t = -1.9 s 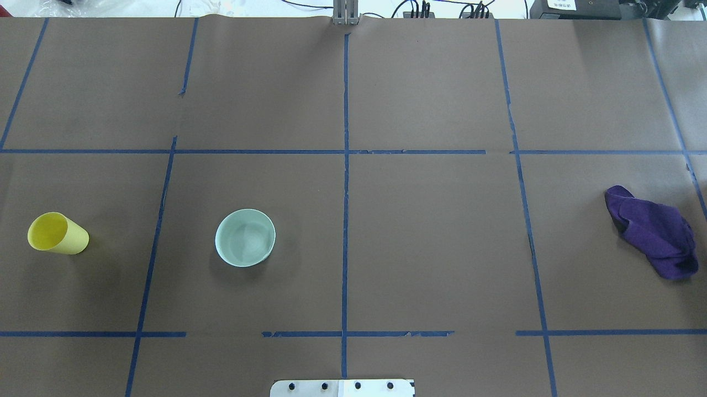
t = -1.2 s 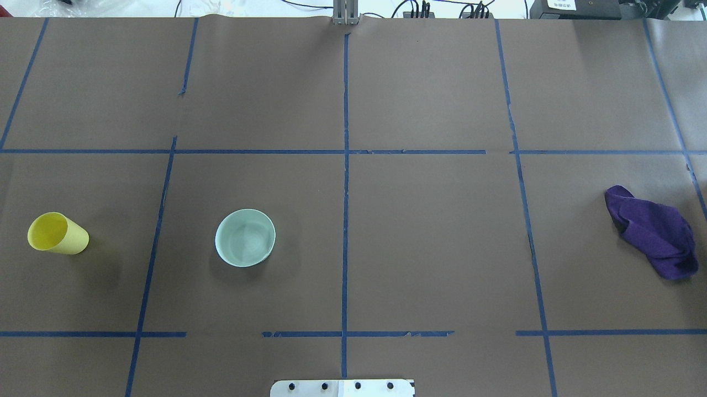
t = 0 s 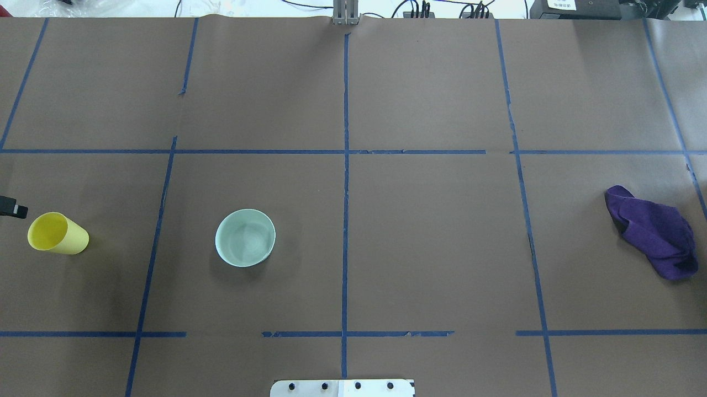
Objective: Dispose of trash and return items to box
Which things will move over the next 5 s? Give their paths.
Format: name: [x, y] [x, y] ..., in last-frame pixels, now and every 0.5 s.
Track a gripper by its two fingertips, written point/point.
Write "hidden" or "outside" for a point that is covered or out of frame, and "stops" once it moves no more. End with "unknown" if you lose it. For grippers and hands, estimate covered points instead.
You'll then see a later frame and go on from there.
yellow cup: [59, 234] [59, 234] [59, 232] [60, 229] [64, 226] [46, 203] [14, 143] hidden hidden hidden hidden
left gripper: [27, 213]/[0, 219] [49, 226]/[8, 233] [51, 228]/[20, 233] [51, 229]/[33, 232] [53, 226]/[38, 229] [34, 204]/[19, 207] outside outside outside outside outside
right gripper: outside outside outside outside outside [698, 160]/[706, 163] [672, 197]/[703, 200] [658, 224]/[696, 226] [655, 236]/[687, 237] [658, 231]/[675, 233] [659, 228]/[668, 230]

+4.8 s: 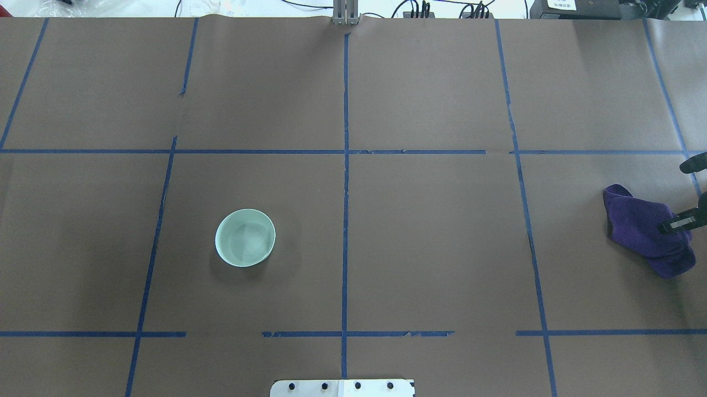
purple cloth: [650, 230] [656, 200] [663, 169] [682, 128] [697, 97] hidden hidden hidden hidden hidden hidden

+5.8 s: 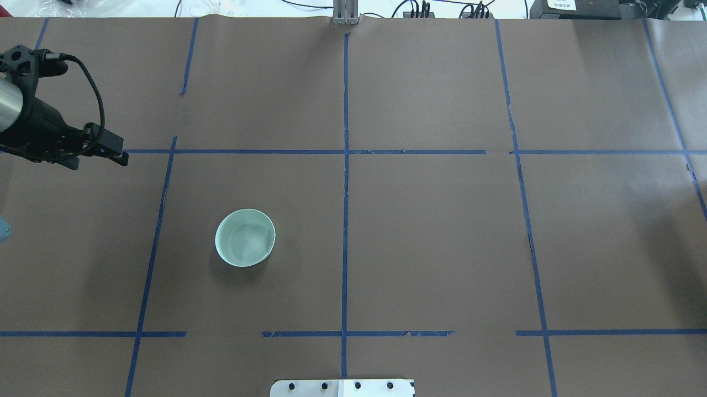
pale green bowl: [245, 237] [245, 237] [245, 237] [246, 236] [248, 235] [244, 229] [205, 179] [145, 142] [53, 113] hidden hidden
left gripper: [127, 160]/[77, 165] [167, 188]/[119, 195] [210, 213]/[164, 220] [224, 222]/[189, 230] [230, 229]/[210, 235] [229, 229]/[220, 236] [188, 178]/[179, 186] [126, 138]/[117, 147] [27, 109]/[21, 116] outside outside

